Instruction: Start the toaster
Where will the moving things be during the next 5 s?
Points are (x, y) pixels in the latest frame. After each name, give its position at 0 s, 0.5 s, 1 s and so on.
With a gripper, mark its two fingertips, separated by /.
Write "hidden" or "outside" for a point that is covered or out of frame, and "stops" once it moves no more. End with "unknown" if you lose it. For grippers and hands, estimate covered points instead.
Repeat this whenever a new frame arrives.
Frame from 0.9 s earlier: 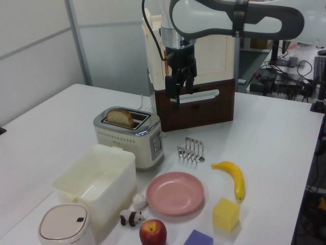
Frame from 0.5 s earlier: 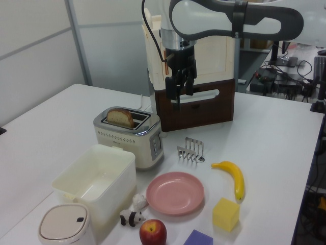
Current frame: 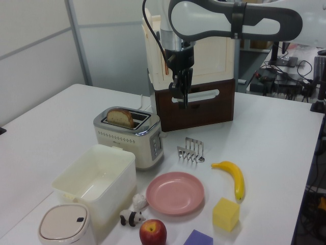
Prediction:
toaster lever: (164, 135) (164, 135) (164, 135) (164, 135) (164, 135) (164, 135) (164, 135) (164, 137) (164, 144) (165, 148) (165, 148)
slice of bread: (120, 121) (120, 121) (120, 121) (120, 121) (120, 121) (120, 121) (120, 121) (121, 123) (122, 127) (122, 130) (122, 130)
gripper: (184, 105)/(182, 107) (183, 106)/(183, 106) (183, 108)/(183, 108) (178, 109)/(178, 109) (172, 115)/(172, 115) (170, 122)/(170, 122) (168, 130)/(168, 130) (167, 135)/(167, 135) (167, 141)/(167, 141) (168, 145)/(168, 145) (168, 145)/(167, 145)

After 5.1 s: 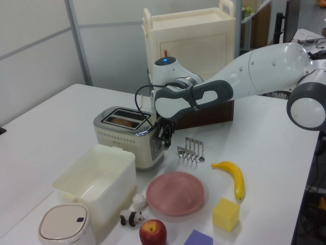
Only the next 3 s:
toaster lever: (165, 148) (165, 144) (164, 140) stops
gripper: (168, 145)/(167, 145) (164, 140)/(164, 140) (163, 132)/(162, 132) (162, 128)/(162, 128) (165, 118)/(162, 121) (178, 101)/(167, 113) (185, 99)/(173, 114)

